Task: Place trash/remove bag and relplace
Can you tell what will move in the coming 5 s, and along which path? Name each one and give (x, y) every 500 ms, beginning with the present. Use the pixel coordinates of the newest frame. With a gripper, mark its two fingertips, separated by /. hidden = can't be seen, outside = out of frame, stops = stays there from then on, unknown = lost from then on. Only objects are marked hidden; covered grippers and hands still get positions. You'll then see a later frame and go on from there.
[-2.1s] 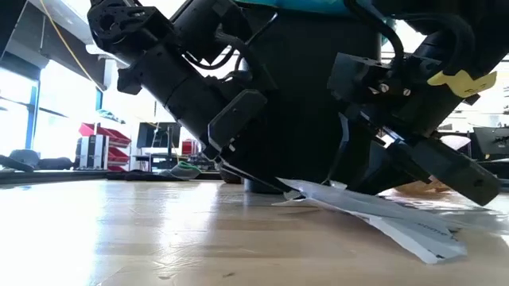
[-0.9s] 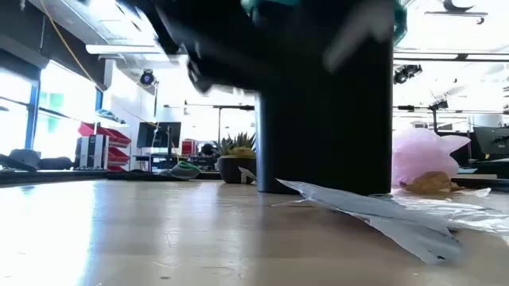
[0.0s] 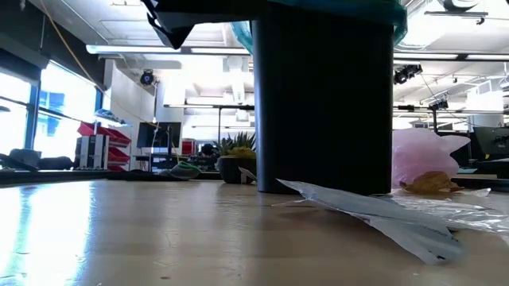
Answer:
torn printed paper: (390, 226) (390, 226) (390, 226) (390, 226) (390, 226) (376, 234) (366, 240) (374, 240) stops
translucent plastic sheet: (382, 207) (382, 207) (382, 207) (382, 207) (382, 207) (397, 211) (410, 184) (401, 72) (366, 123) (365, 118) (350, 87)
clear plastic wrapper: (422, 213) (422, 213) (422, 213) (422, 213) (422, 213) (428, 216) (433, 193) (426, 101) (398, 139) (402, 158) (418, 238)
jagged-edged clear plastic film: (374, 207) (374, 207) (374, 207) (374, 207) (374, 207) (378, 215) (383, 223) (386, 224) (386, 224) (386, 225) (386, 229)
left gripper: (288, 6)/(272, 13) (288, 6)/(272, 13) (321, 31)/(292, 39) (370, 75)/(316, 83) (428, 194)/(342, 191) (402, 208)/(356, 205) (378, 180)/(364, 176) (357, 33)/(346, 32) (336, 97)/(327, 95) (339, 98)/(330, 96) (340, 98)/(331, 96)

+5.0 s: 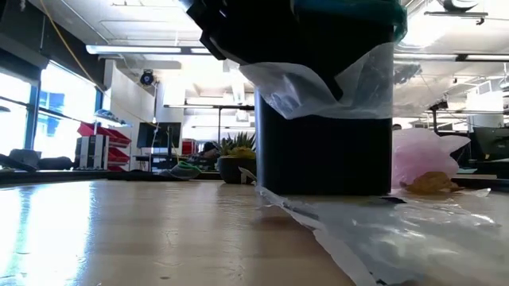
translucent plastic sheet: (350, 87) (340, 28) hidden hidden hidden hidden hidden hidden hidden hidden hidden
clear plastic wrapper: (418, 238) (421, 237) (422, 237) (422, 237) (422, 237) (422, 237) (422, 237) (422, 237) (422, 237) (422, 239) (422, 250)
jagged-edged clear plastic film: (386, 229) (386, 229) (386, 229) (386, 229) (386, 229) (386, 229) (386, 229) (386, 229) (386, 229) (386, 231) (378, 240)
right gripper: outside outside outside outside outside outside outside outside (406, 70)/(396, 60) (440, 148)/(406, 143) (425, 246)/(393, 224)

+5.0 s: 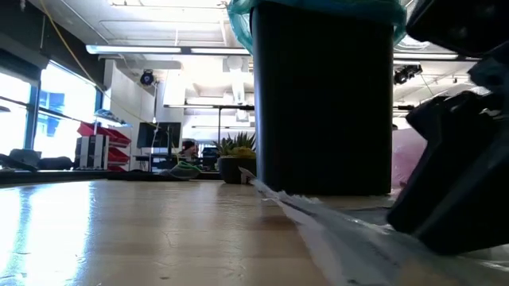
torn printed paper: (371, 241) (362, 237) (358, 234) stops
clear plastic wrapper: (422, 250) (416, 245) (414, 155) (410, 143) (414, 131) (418, 126) (418, 123) (418, 125) (416, 122) (410, 87) hidden
jagged-edged clear plastic film: (378, 240) (369, 232) (374, 147) (374, 137) (382, 133) (378, 128) (377, 126) (365, 141) (333, 195) (317, 199) (332, 220)
left gripper: outside outside outside (290, 4)/(251, 20) (350, 68)/(290, 107) (306, 119)/(293, 140) (304, 112)/(294, 119) (302, 110)/(292, 117) (295, 116)/(285, 121) (282, 126)/(269, 132) (299, 59)/(267, 76)
right gripper: (425, 246)/(393, 224) (416, 238)/(399, 222) (402, 135)/(394, 121) (398, 121)/(388, 107) (396, 118)/(386, 103) (410, 115)/(399, 99) (414, 112)/(400, 95) (414, 112)/(399, 96) (412, 111)/(396, 100) (398, 71)/(390, 62) outside

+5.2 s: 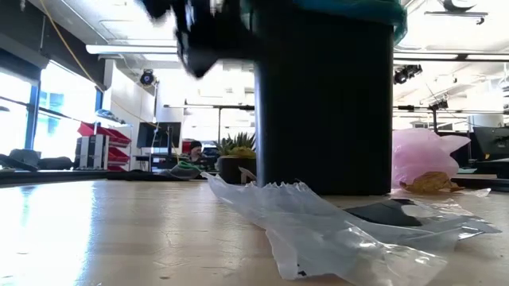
torn printed paper: (358, 234) (358, 234) (358, 234) (358, 234) (358, 234) (358, 234) (369, 231) (376, 230) (363, 236) stops
jagged-edged clear plastic film: (338, 229) (338, 229) (338, 229) (338, 229) (338, 229) (338, 229) (352, 228) (356, 217) (330, 203) hidden hidden
left gripper: (306, 32)/(266, 54) outside outside outside outside (286, 71)/(290, 102) (323, 200)/(321, 185) (319, 226)/(317, 209) (305, 205)/(302, 195) outside outside

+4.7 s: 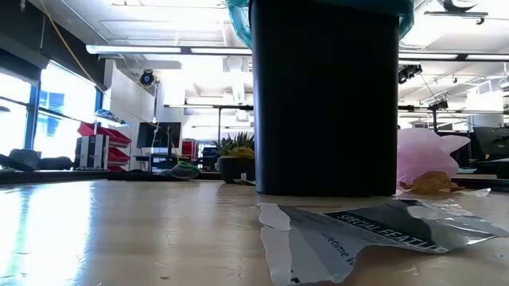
torn printed paper: (363, 238) (363, 238) (363, 238) (363, 238) (376, 236) (383, 220) (386, 168) (354, 28) hidden hidden hidden
left gripper: outside outside outside (266, 71)/(286, 64) (266, 194)/(290, 174) (283, 248)/(300, 220) (275, 194)/(287, 171) (220, 33)/(225, 27) (206, 59)/(212, 52) (206, 75)/(212, 69) (211, 81)/(216, 75)
right gripper: outside outside outside outside (455, 208)/(449, 218) (420, 207)/(420, 212) (410, 200)/(412, 200) outside outside outside outside

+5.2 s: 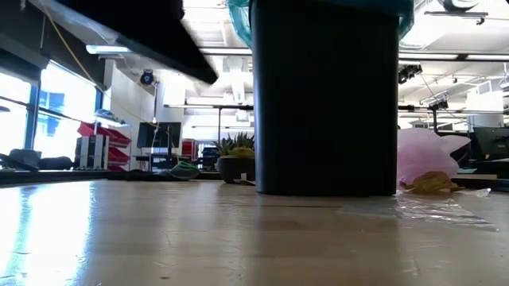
small clear plastic film: (422, 211) (422, 211) (422, 211) (424, 211) (409, 189) (382, 153) (331, 12) hidden hidden hidden hidden
left gripper: (212, 83)/(216, 76) (321, 121)/(302, 120) (424, 158)/(384, 159) (480, 198)/(433, 190) (475, 186)/(439, 178) (439, 135)/(428, 132) outside outside outside outside outside

